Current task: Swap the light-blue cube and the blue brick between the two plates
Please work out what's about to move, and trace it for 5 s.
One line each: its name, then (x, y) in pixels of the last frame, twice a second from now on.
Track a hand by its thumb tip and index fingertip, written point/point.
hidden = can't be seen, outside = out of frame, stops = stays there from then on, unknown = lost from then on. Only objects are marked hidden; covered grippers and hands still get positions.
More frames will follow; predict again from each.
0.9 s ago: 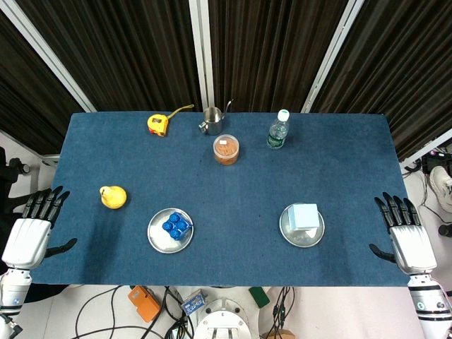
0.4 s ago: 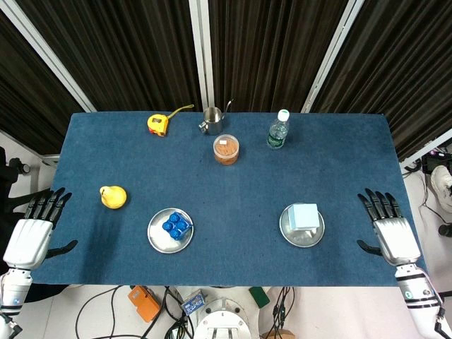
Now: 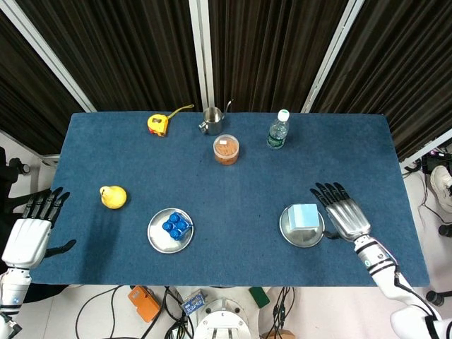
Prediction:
light-blue cube: (304, 217) (304, 219) (288, 210) (239, 198) (234, 194) stops
blue studded brick: (177, 226) (177, 226) (177, 226) (177, 226) (177, 226) (177, 226) (178, 227) (194, 230) (227, 239) (234, 237) (237, 237)
left robot hand: (76, 240)/(69, 192) (75, 240)/(69, 192) (75, 242)/(69, 194) (79, 245)/(76, 197) (95, 249)/(99, 203) (145, 250)/(159, 211) (169, 246)/(183, 215) (185, 243)/(202, 217) (223, 252)/(241, 226) (240, 250)/(264, 218) (240, 223)/(261, 188)
right robot hand: (323, 232)/(311, 189) (312, 231)/(302, 202) (296, 223)/(287, 194) (248, 210)/(236, 182) (262, 216)/(243, 176) (326, 235)/(317, 190) (355, 244)/(352, 196) (362, 246)/(360, 197) (368, 244)/(370, 195) (373, 242)/(376, 193) (375, 241)/(379, 192)

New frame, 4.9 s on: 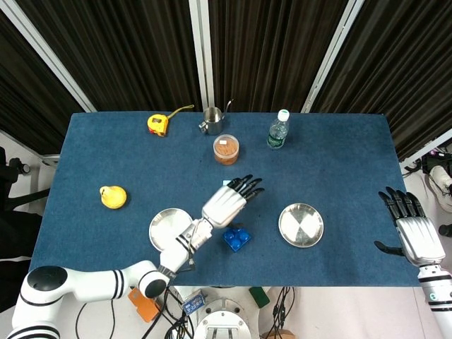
light-blue cube: (234, 194) (234, 195) (227, 199) (192, 213) (170, 223) stops
blue studded brick: (237, 237) (237, 237) (237, 237) (237, 237) (237, 237) (237, 237) (237, 237) (234, 236) (263, 221) (293, 215) (302, 220)
left robot hand: (242, 225)/(264, 189) (236, 214)/(251, 183) (224, 213)/(238, 183) (190, 228)/(202, 198) (168, 239)/(181, 207) (151, 245)/(169, 204) (125, 245)/(137, 198) (112, 244)/(120, 196) (108, 244)/(115, 196) (107, 244)/(113, 196) (90, 246)/(90, 198)
right robot hand: (374, 242)/(379, 192) (377, 241)/(382, 191) (375, 242)/(379, 192) (370, 245)/(372, 195) (368, 246)/(369, 197) (335, 250)/(323, 203) (276, 252)/(251, 214) (243, 249)/(221, 222) (266, 232)/(252, 210) (297, 232)/(281, 200) (331, 244)/(325, 201)

